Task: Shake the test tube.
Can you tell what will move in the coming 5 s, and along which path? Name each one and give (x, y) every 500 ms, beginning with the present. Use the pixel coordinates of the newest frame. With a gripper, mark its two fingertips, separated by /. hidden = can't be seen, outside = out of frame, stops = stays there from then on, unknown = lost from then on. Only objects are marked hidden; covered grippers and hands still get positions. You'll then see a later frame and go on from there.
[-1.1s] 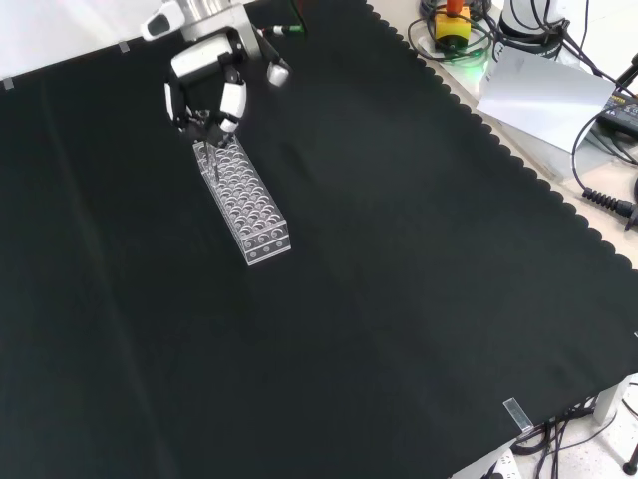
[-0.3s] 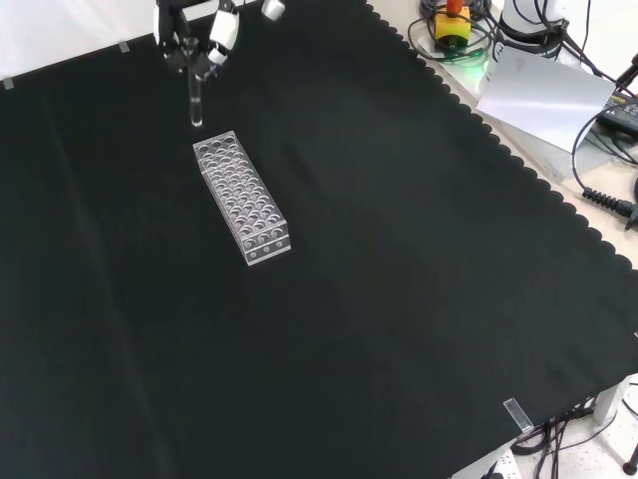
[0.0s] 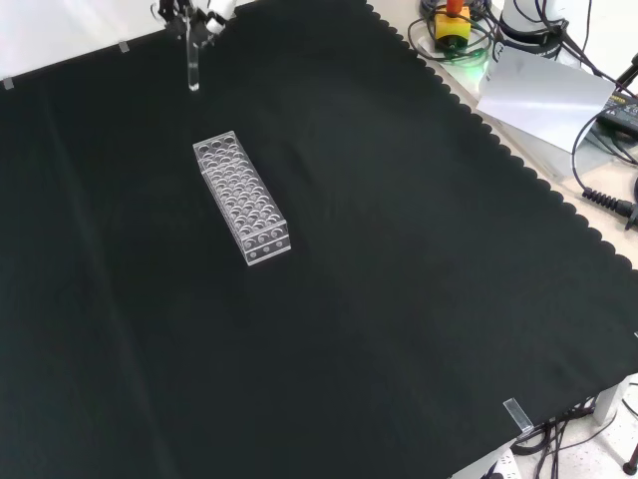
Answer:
clear glass test tube: (191, 50) (189, 18) hidden hidden (213, 63) (206, 54) (200, 48) hidden hidden (199, 11) (205, 25)
black and white robot gripper: (184, 32)/(198, 37) (182, 2)/(196, 7) outside outside (207, 48)/(222, 52) (199, 38)/(214, 42) (193, 30)/(208, 35) outside outside (193, 0)/(207, 2) (199, 9)/(214, 12)

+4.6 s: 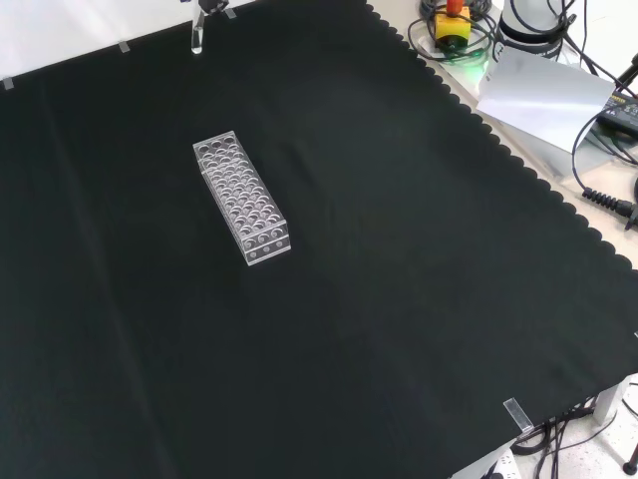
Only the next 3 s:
clear glass test tube: (199, 11) (207, 29) (216, 51) (213, 44) (200, 8) stops
black and white robot gripper: (193, 0)/(207, 2) (201, 11)/(215, 15) (209, 32)/(224, 37) (206, 32)/(221, 35) (193, 0)/(207, 1) stops

